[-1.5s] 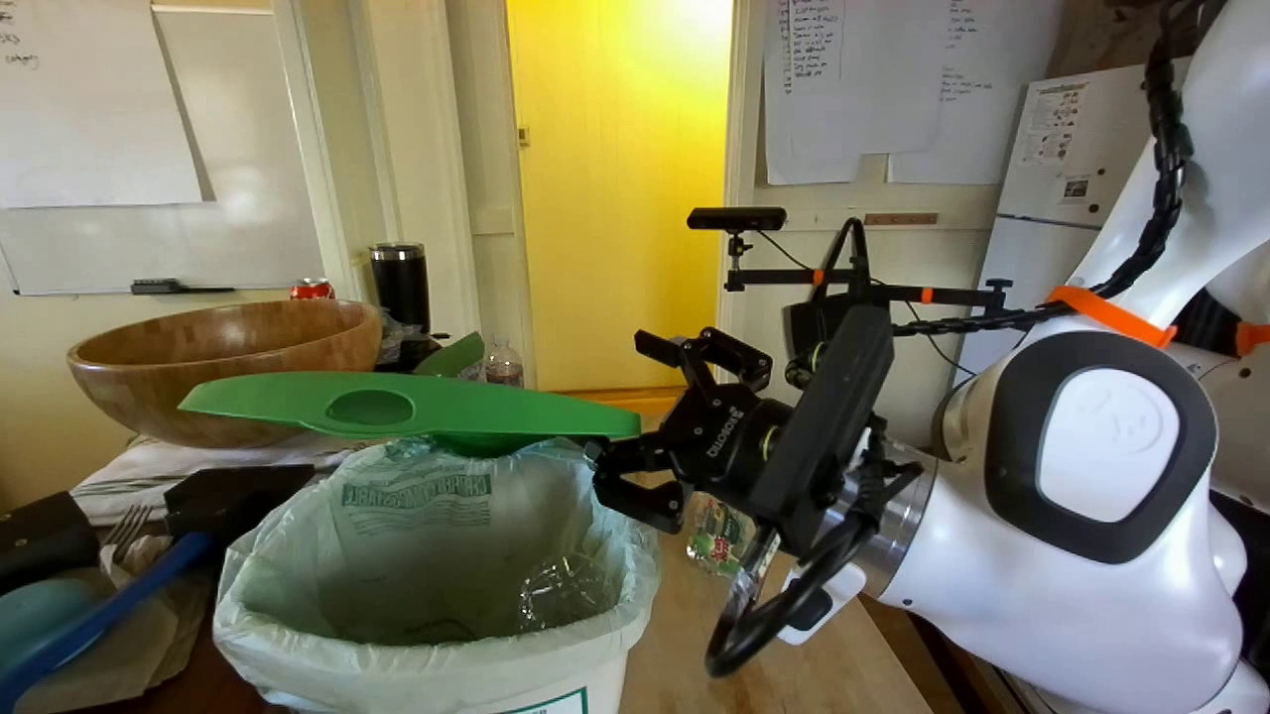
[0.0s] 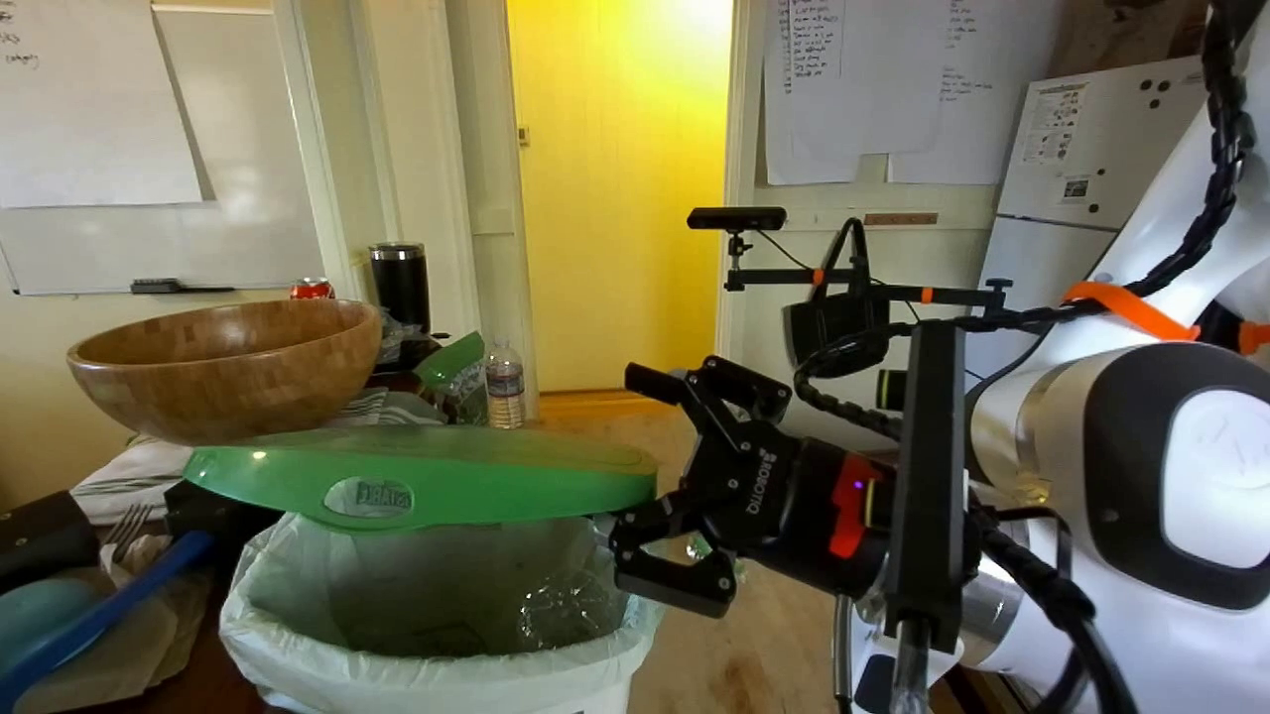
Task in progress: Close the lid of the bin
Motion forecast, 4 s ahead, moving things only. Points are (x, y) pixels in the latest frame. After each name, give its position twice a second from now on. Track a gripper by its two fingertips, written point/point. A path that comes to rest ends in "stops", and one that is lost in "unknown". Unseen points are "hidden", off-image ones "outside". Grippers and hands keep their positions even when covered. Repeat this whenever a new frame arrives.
green bin lid: (423, 476) (426, 518) (439, 559) (447, 575) stops
gripper: (560, 488)/(623, 378) (564, 588)/(607, 456) (591, 608)/(621, 455) (622, 509)/(657, 388) (625, 479)/(659, 394) (638, 458)/(672, 404) (641, 430)/(689, 402) (648, 400)/(700, 388) (654, 374)/(705, 370)

